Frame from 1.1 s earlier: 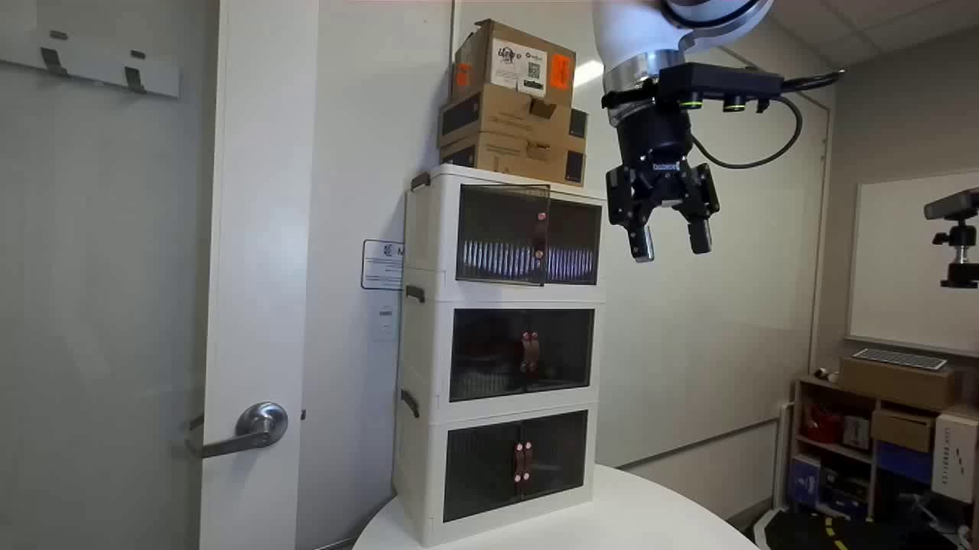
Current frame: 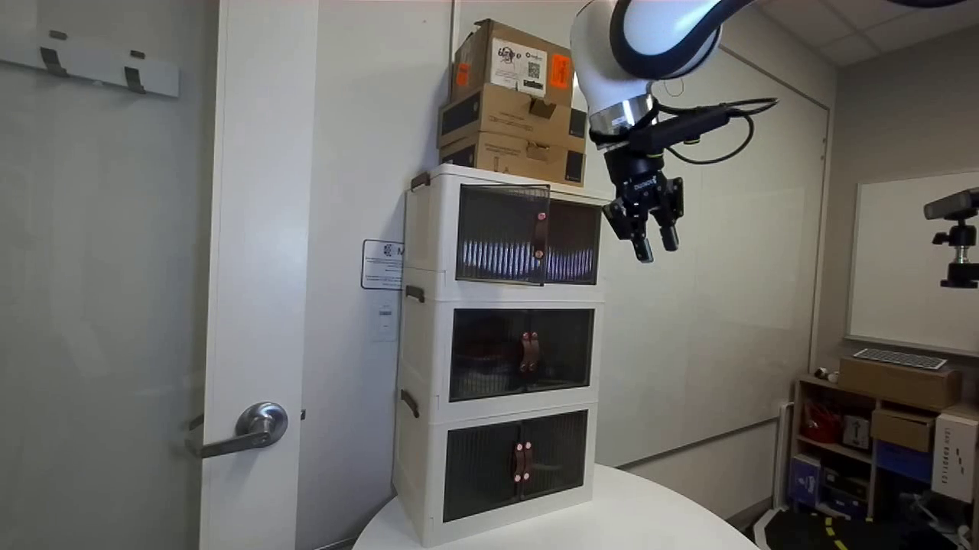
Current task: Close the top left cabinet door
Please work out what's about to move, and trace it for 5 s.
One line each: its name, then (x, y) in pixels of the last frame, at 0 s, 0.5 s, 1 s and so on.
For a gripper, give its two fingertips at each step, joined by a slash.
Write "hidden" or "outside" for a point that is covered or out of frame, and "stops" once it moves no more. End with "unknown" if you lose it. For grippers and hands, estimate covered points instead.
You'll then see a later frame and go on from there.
gripper: (670, 249)/(647, 261) (611, 233)/(610, 233) (569, 245)/(567, 246) (552, 274)/(550, 275) (528, 280)/(527, 281) (525, 230)/(524, 232) (523, 219)/(522, 221) (522, 223)/(521, 224) (520, 241)/(518, 243) (520, 249)/(518, 251) (524, 256)/(522, 258)

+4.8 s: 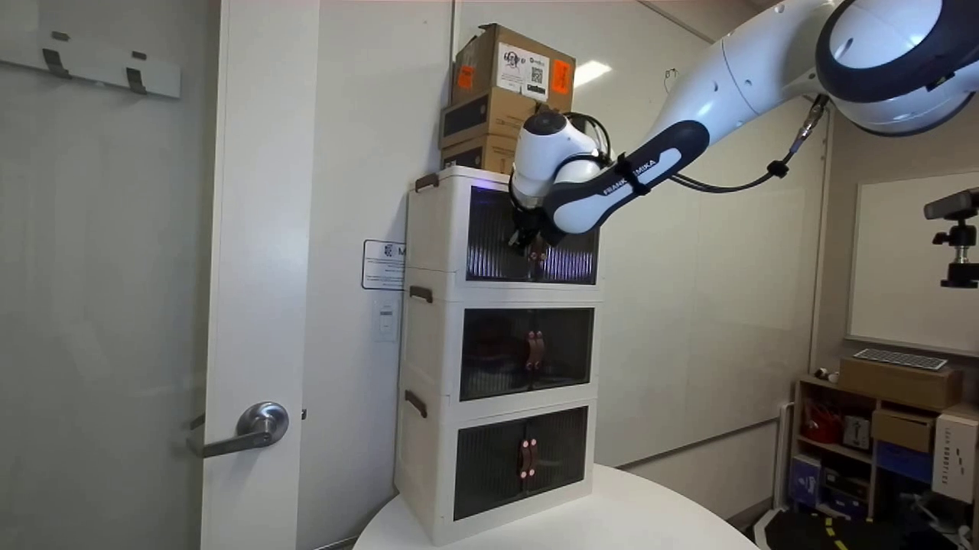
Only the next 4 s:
gripper: (523, 251)/(522, 253) (527, 274)/(525, 275) (533, 276)/(531, 277) (532, 281)/(530, 282) (533, 327)/(531, 327) (572, 305)/(570, 306) (648, 277)/(645, 278) (664, 211)/(646, 219) (671, 145)/(633, 155)

